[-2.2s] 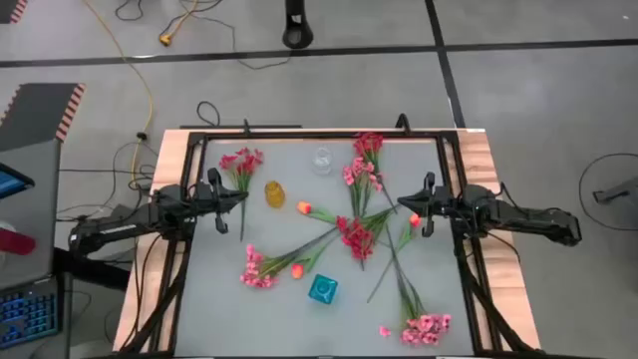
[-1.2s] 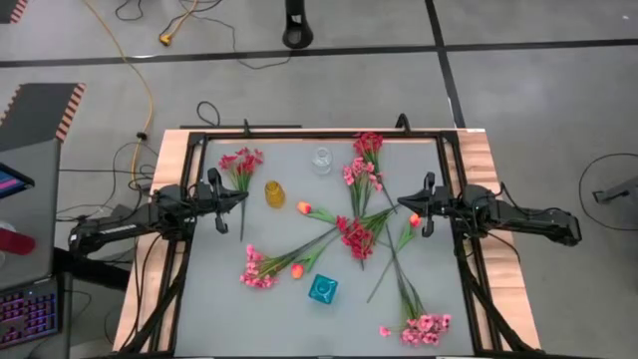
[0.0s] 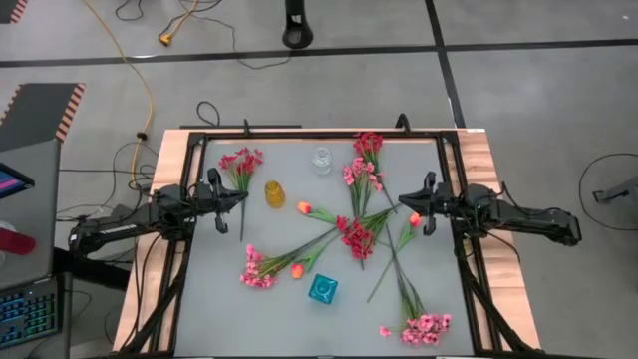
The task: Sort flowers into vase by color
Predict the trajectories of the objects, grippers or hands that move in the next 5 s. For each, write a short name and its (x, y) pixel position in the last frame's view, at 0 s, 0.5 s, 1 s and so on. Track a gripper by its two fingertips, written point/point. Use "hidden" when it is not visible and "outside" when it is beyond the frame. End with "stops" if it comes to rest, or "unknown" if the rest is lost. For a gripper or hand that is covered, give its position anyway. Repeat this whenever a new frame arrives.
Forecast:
red flower bunch: (363, 231) (363, 231) (363, 231) (363, 231) (364, 231) (363, 228) (354, 219) (338, 186) (318, 134) (307, 111) (308, 104)
robot's right gripper: (399, 198)/(399, 196) (401, 199)/(402, 185) (385, 211)/(386, 196) (378, 223)/(376, 208) (383, 225)/(378, 211) (384, 223)/(380, 214) (371, 212)/(371, 211) (353, 188)/(353, 187) (324, 139)/(324, 138) (313, 121)/(313, 120) (312, 115)/(313, 114)

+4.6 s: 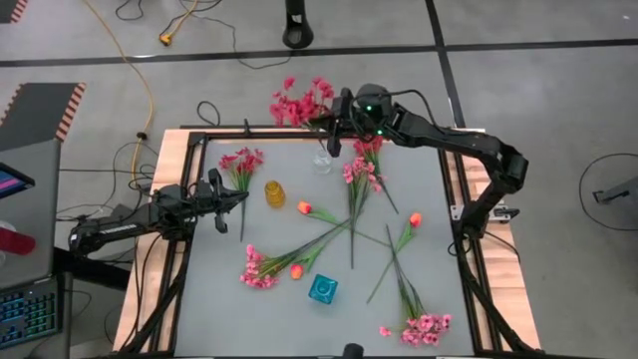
red flower bunch: (305, 109) (309, 103) (313, 108) (317, 114) (321, 108) (325, 102) stops
robot's left gripper: (249, 195)/(249, 195) (249, 195)/(249, 195) (249, 195)/(249, 195) (249, 195)/(249, 195) (246, 187)/(247, 188) (246, 184)/(247, 189) (243, 180)/(244, 185) (238, 170)/(241, 173) (241, 184)/(245, 186) (242, 189)/(247, 191) (233, 184)/(243, 186)
robot's right gripper: (311, 119)/(311, 119) (314, 117)/(314, 116) (319, 125)/(320, 124) (320, 127)/(322, 123) (326, 132)/(329, 128) (334, 132)/(337, 129) (350, 142)/(352, 138) (357, 151)/(359, 146) (367, 160)/(369, 155) (373, 168)/(374, 163) (369, 175)/(370, 170)

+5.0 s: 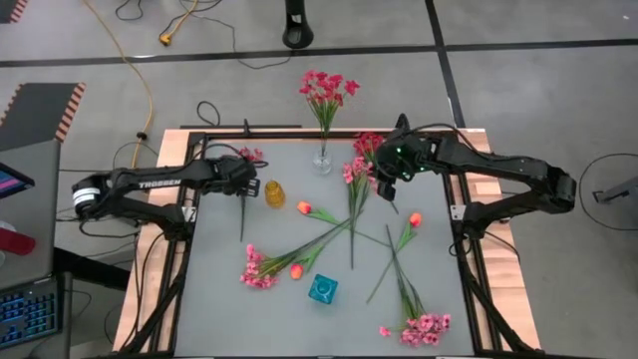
red flower bunch: (241, 176) (244, 175) (245, 173) (246, 149) (248, 125) (259, 115) (277, 114) (295, 114) (309, 116) (316, 118) (319, 120)
robot's left gripper: (233, 184)/(243, 186) (238, 185)/(248, 187) (239, 184)/(248, 186) (243, 184)/(243, 185) (244, 159)/(244, 159) (257, 114)/(257, 114) (290, 110)/(290, 110) (310, 125)/(310, 125) (318, 123)/(318, 123) (321, 125)/(321, 125) (321, 125)/(322, 126)

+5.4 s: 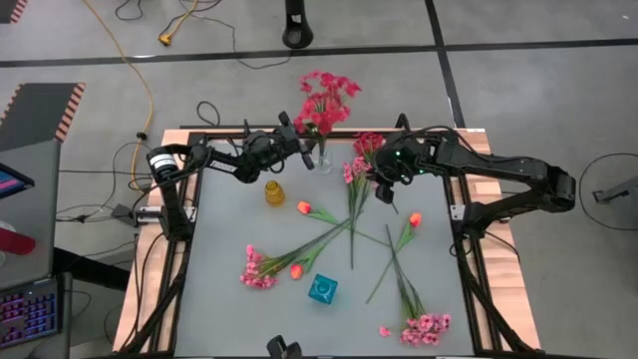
red flower bunch: (321, 123) (330, 121) stops
pink flower bunch: (359, 189) (359, 189) (359, 189) (359, 189) (359, 189) (358, 189) (358, 188) (352, 186) (349, 182) (337, 164) (325, 147)
orange tulip: (313, 256) (313, 256) (313, 256) (313, 256) (313, 256) (313, 256) (313, 256) (326, 247) stops
robot's left gripper: (320, 124)/(325, 132) (306, 126)/(313, 136) (276, 134)/(281, 146) (257, 142)/(262, 154) (257, 145)/(262, 157) (257, 146)/(262, 158) (257, 147)/(262, 159) (256, 149)/(261, 160) (255, 151)/(260, 163) (262, 160)/(265, 172) (285, 170)/(285, 183)
robot's right gripper: (366, 178)/(367, 173) (366, 178)/(367, 173) (365, 180)/(369, 169) (360, 186)/(369, 174) (351, 197)/(364, 189) (345, 203)/(359, 196) (348, 203)/(358, 198) (352, 200)/(353, 200) (349, 195)/(350, 194) (341, 179)/(342, 178) (327, 165)/(327, 163)

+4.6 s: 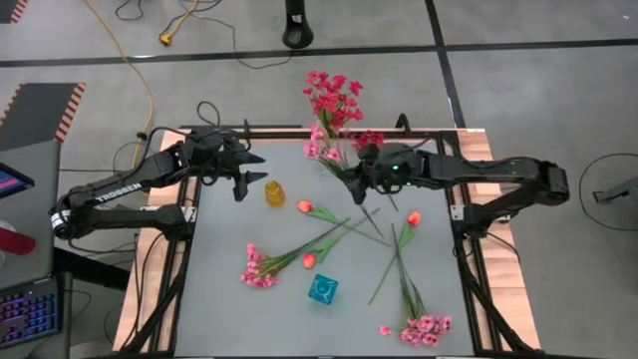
pink flower bunch: (335, 161) (323, 144) (323, 145) (323, 145) (322, 148) (322, 153) (326, 154) (305, 145) (244, 127) (252, 130) (259, 133)
robot's left gripper: (265, 162)/(267, 174) (291, 170)/(292, 184) (319, 173)/(319, 188) (331, 171)/(332, 185) (345, 175)/(346, 188) (342, 175)/(343, 185) (341, 179)/(341, 180) (319, 166)/(319, 166) (268, 156)/(268, 156) (265, 161)/(265, 161) (273, 166)/(273, 166)
robot's right gripper: (337, 175)/(338, 174) (326, 164)/(327, 163) (326, 171)/(326, 169) (326, 170)/(326, 169) (326, 172)/(326, 170) (326, 176)/(326, 174) (326, 177)/(326, 173) (329, 183)/(331, 166) (331, 189)/(333, 172) (327, 187)/(329, 170) (325, 190)/(328, 174)

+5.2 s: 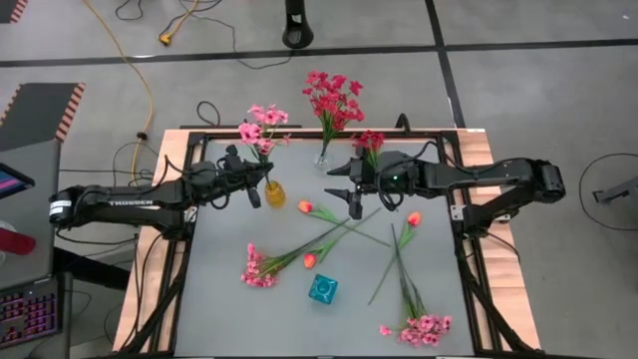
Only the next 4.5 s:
pink flower bunch: (262, 135) (261, 166) (246, 159) (233, 161) (226, 162) stops
robot's left gripper: (273, 165)/(273, 165) (266, 165)/(270, 174) (248, 164)/(253, 174) (239, 171)/(243, 181) (241, 187)/(243, 197) (244, 203)/(245, 213) (241, 218)/(240, 227) (244, 231)/(243, 239) (255, 241)/(254, 251) (261, 245)/(260, 256)
robot's right gripper: (325, 190)/(328, 174) (326, 191)/(328, 175) (326, 192)/(328, 176) (327, 193)/(329, 177) (317, 217)/(318, 202) (318, 229)/(317, 214) (318, 228)/(317, 213) (318, 228)/(317, 213) (319, 231)/(317, 216) (317, 240)/(315, 225)

